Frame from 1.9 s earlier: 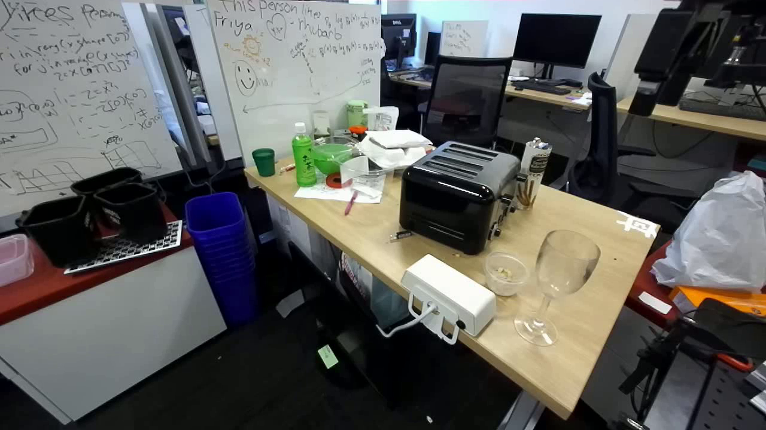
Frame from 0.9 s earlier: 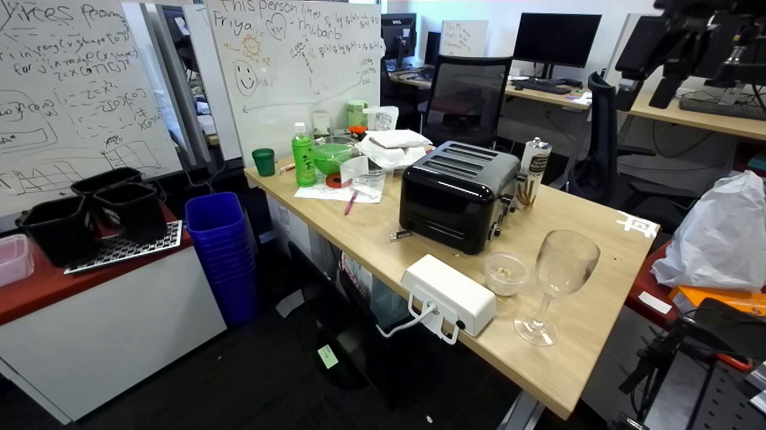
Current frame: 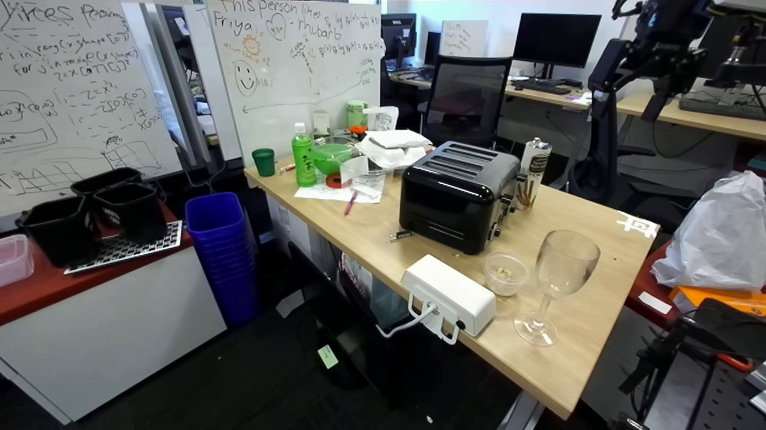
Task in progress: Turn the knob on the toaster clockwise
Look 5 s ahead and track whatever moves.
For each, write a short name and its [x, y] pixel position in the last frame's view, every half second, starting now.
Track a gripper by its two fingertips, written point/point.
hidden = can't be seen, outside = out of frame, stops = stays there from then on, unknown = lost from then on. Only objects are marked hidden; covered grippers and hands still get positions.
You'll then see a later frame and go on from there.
gripper: [644, 118]/[599, 116] [636, 145]/[585, 133] [629, 157]/[579, 139] [621, 162]/[574, 140] [611, 181]/[570, 156] [610, 180]/[569, 155] [610, 180]/[569, 155] [599, 172]/[556, 146] [576, 186]/[537, 158] [571, 199]/[544, 171] [570, 199]/[542, 171]

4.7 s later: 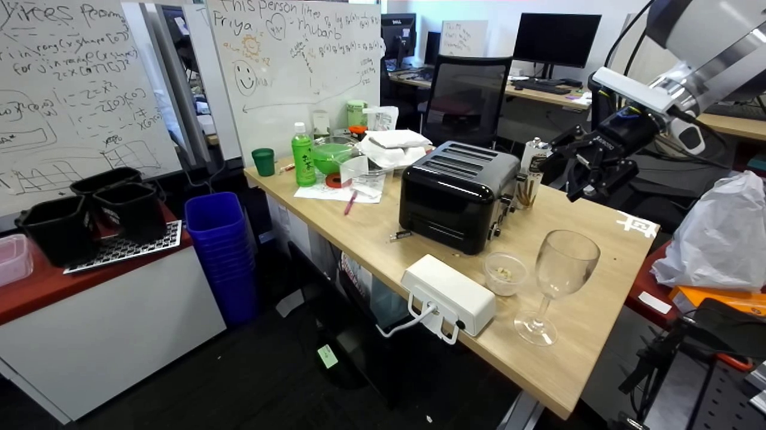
gripper: [570, 199]/[542, 171] [569, 201]/[543, 174] [565, 200]/[552, 173] [565, 203]/[553, 176] [560, 196]/[556, 174] [549, 216]/[549, 198] [546, 216]/[547, 198] [538, 210]/[543, 195] [524, 225]/[528, 209] [512, 235]/[519, 220] [504, 237]/[513, 222]

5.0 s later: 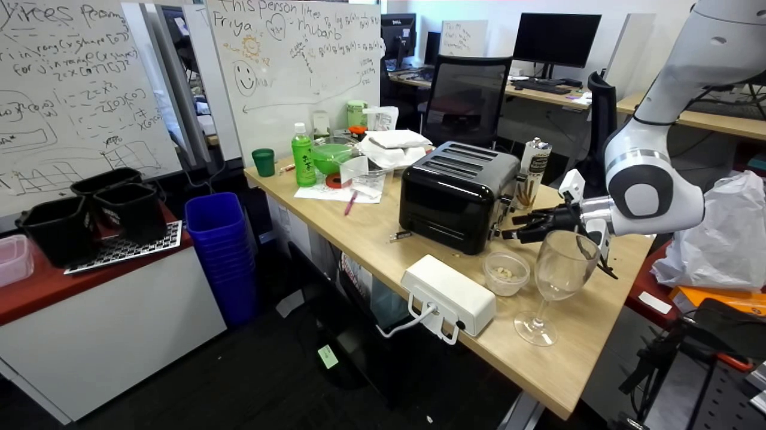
gripper: [504, 237]/[513, 222] [499, 239]/[507, 224] [497, 239]/[504, 226] [496, 239]/[500, 233] stops

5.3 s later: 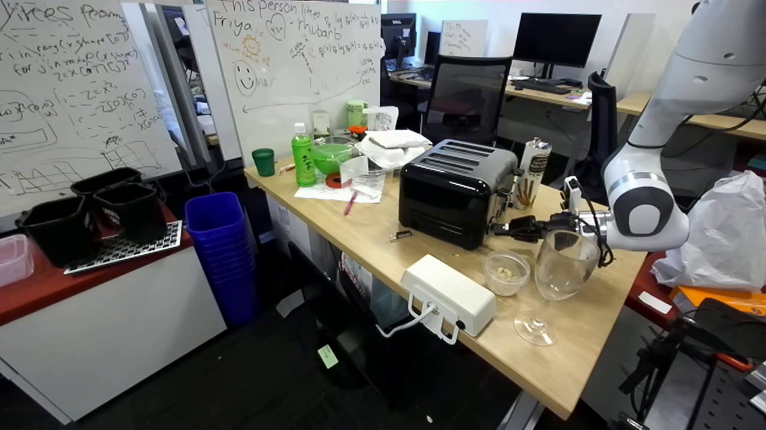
gripper: [494, 230]/[496, 233] [494, 231]/[495, 234] [494, 231]/[495, 235] [494, 230]/[495, 235] [495, 229]/[496, 235] [495, 228]/[496, 234] [499, 211]/[501, 226] [504, 207]/[508, 228] [505, 213]/[511, 231] [509, 206]/[515, 217] [515, 191]/[522, 200]

